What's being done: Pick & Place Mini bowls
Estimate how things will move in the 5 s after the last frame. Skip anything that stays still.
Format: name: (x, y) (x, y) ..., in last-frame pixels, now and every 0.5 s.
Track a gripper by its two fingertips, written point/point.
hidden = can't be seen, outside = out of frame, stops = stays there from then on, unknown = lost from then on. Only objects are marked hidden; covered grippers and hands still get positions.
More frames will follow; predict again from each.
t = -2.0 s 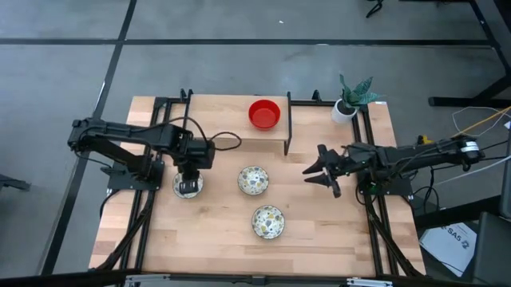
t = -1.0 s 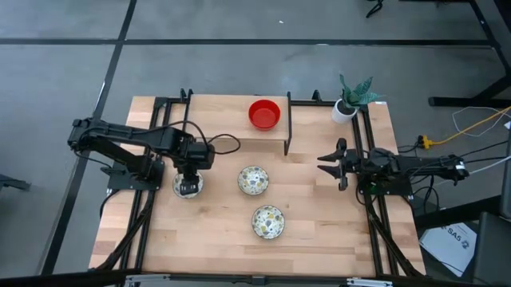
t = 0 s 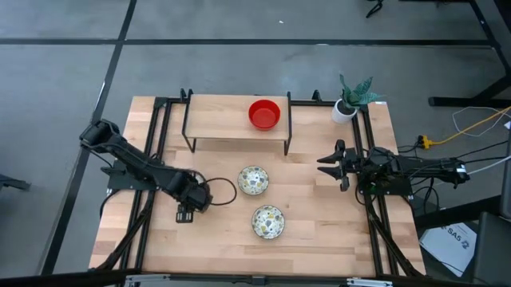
patterned mini bowl with yellow outside: (188, 184) (189, 184) (192, 183) (199, 184) (206, 187) (213, 191) (229, 175) (236, 148) (234, 121) (227, 112) (219, 110)
robot's left gripper: (192, 197)/(191, 206) (193, 195)/(193, 202) (193, 197)/(193, 198) (199, 198)/(199, 199) (205, 200)/(205, 200) (208, 198)/(208, 198) (221, 181)/(221, 181) (228, 156)/(228, 157) (227, 134)/(227, 134) (224, 123)/(224, 123) (219, 122)/(219, 122)

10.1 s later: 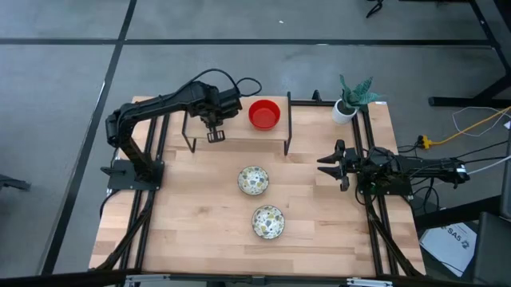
robot's left gripper: (216, 120)/(216, 120) (215, 123)/(215, 123) (216, 123)/(217, 128) (217, 116)/(219, 124) (219, 118)/(221, 126) (223, 144)/(221, 153) (225, 171)/(219, 180) (214, 200)/(206, 207) (205, 233)/(196, 238) (205, 238)/(197, 243) (229, 216)/(223, 224)

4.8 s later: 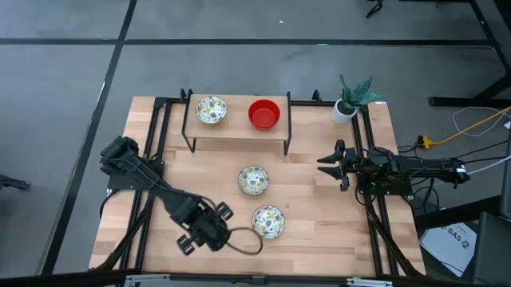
patterned mini bowl with yellow outside: (253, 180) (253, 180) (253, 180) (253, 180) (253, 180) (253, 180) (253, 180) (253, 180) (253, 180) (253, 180) (250, 170)
robot's left gripper: (217, 231)/(210, 237) (249, 200)/(247, 210) (256, 189)/(254, 198) (255, 182)/(252, 190) (251, 186)/(248, 194) (251, 189)/(248, 197) (251, 190)/(247, 197) (250, 191)/(249, 192) (252, 191)/(252, 191) (251, 195)/(251, 195) (250, 185)/(250, 185)

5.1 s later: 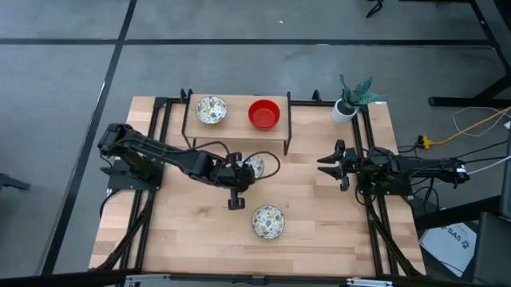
patterned mini bowl with yellow outside: (249, 167) (247, 157) (238, 139) (233, 129) (232, 128) (230, 122) (230, 120) (230, 116) (229, 104) (228, 93) (227, 89)
robot's left gripper: (250, 183)/(250, 184) (248, 173)/(248, 173) (242, 154)/(242, 154) (236, 145)/(236, 145) (236, 143)/(236, 143) (235, 137)/(235, 137) (235, 136)/(235, 136) (235, 136)/(235, 136) (234, 131)/(235, 131) (233, 112)/(233, 113) (232, 104)/(232, 104)

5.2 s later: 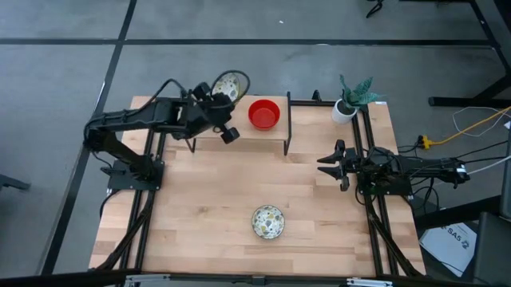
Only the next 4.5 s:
patterned mini bowl with yellow outside: (226, 88) (217, 86) (214, 92) (213, 92) (214, 91) (205, 87) (201, 91) (197, 93) (203, 94) (205, 96)
robot's left gripper: (233, 104)/(233, 104) (227, 101)/(227, 101) (221, 110)/(221, 110) (219, 105)/(219, 105) (219, 106)/(219, 106) (212, 102)/(212, 102) (204, 113)/(204, 113) (203, 108)/(203, 108) (210, 108)/(210, 108) (213, 110)/(213, 110)

